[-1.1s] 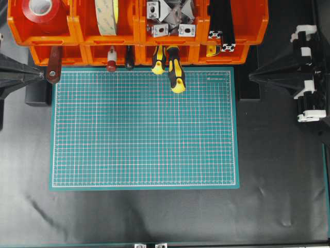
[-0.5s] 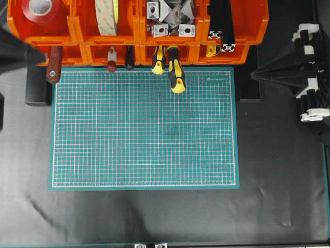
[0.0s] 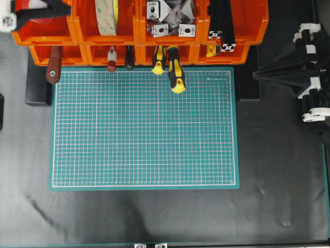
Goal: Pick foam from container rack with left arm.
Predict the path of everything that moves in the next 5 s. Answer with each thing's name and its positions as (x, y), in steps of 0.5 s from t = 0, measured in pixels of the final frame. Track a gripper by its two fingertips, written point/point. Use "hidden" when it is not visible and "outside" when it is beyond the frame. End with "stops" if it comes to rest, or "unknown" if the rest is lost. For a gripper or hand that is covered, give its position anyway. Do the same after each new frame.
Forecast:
black foam tape roll: (106, 11) (106, 11) (106, 11) (106, 11) (109, 20) (116, 43) (122, 66) (126, 90) (125, 113) (126, 127) (134, 133)
robot's left gripper: (69, 9)/(70, 9) (70, 7)/(87, 9) outside (104, 1)/outside (107, 5)/(130, 1) (121, 0)/outside (128, 5)/(132, 8) (136, 159)/(135, 177) (120, 164)/(118, 178) (128, 153)/(127, 167) (131, 145)/(130, 159)
robot's right gripper: (258, 67)/(257, 61) (258, 70)/(257, 64) (259, 75)/(258, 69) (260, 76)/(259, 70) (261, 76)/(260, 70) (261, 78)/(260, 72) (261, 78)/(260, 71) (265, 76)/(264, 69) (273, 70)/(272, 64) stops

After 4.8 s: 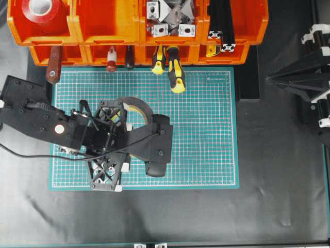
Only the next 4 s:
black foam tape roll: (130, 126) (142, 145) (148, 154) stops
robot's left gripper: (130, 147)/(129, 161) (131, 124)/(128, 162) (128, 123)/(124, 162) (104, 114)/(96, 158) (49, 101)/(35, 146) (23, 87)/(8, 132) (21, 87)/(5, 132) (15, 85)/outside (17, 88)/(2, 131)
robot's right gripper: (275, 70)/(274, 64) (275, 70)/(273, 64) (275, 70)/(273, 64) (273, 73)/(272, 67) (273, 74)/(272, 68) (275, 75)/(273, 68) (275, 76)/(274, 70) (277, 82)/(275, 75) (277, 82)/(275, 75)

